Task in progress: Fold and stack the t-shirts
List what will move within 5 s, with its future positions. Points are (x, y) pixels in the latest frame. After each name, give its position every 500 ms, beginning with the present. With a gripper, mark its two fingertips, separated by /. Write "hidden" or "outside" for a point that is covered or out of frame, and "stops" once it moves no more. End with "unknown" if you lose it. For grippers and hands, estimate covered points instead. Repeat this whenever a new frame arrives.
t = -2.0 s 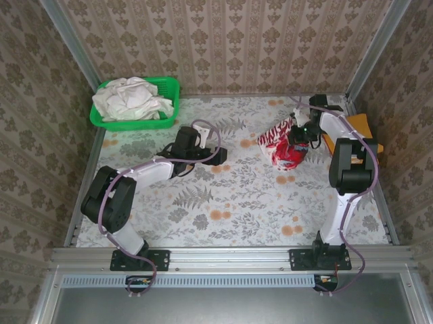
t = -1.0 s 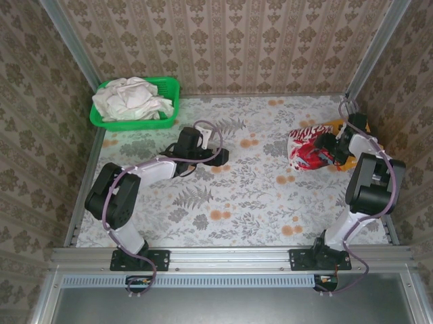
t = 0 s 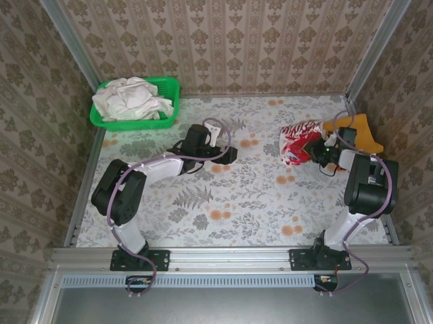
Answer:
red and white printed t-shirt: (302, 142) (265, 135) (272, 149) (279, 157) (279, 157) (280, 157) (281, 157) (288, 153) (319, 125) (334, 126) (347, 136)
robot's left gripper: (217, 147)/(235, 152) (214, 149)/(233, 155) (214, 149)/(233, 155) (221, 147)/(239, 152) (249, 140)/(262, 144) (264, 155)/(270, 156) (264, 156)/(270, 157) (236, 152)/(254, 158) (223, 151)/(241, 159) stops
robot's right gripper: (303, 148)/(305, 151) (264, 136)/(265, 137) (278, 153)/(279, 155) (287, 162)/(295, 177) (293, 158)/(303, 174) (288, 147)/(293, 162) (287, 148)/(289, 153) (297, 142)/(297, 142) (327, 111)/(328, 112) (336, 115)/(337, 115) (348, 124)/(349, 124)

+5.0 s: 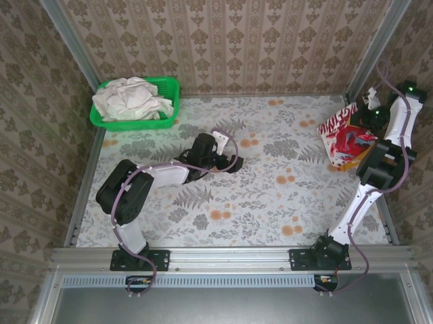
red and white printed t-shirt: (347, 136) (347, 139) (347, 141) (352, 140) (358, 140) (354, 141) (359, 140) stops
robot's left gripper: (223, 151)/(241, 159) (224, 152)/(242, 161) (224, 152)/(242, 161) (225, 152)/(243, 160) (225, 152)/(243, 161) (226, 153)/(243, 161) (226, 153)/(243, 161) (226, 153)/(243, 161) (217, 148)/(234, 158) (152, 141)/(177, 145) (127, 163)/(151, 161)
robot's right gripper: (348, 124)/(349, 124) (353, 130)/(354, 130) (344, 124)/(369, 119) (327, 132)/(351, 126) (341, 136)/(365, 137) (336, 134)/(358, 139) (339, 135)/(360, 142) (345, 134)/(366, 143) (338, 126)/(361, 134) (288, 152)/(311, 152) (287, 152)/(310, 152)

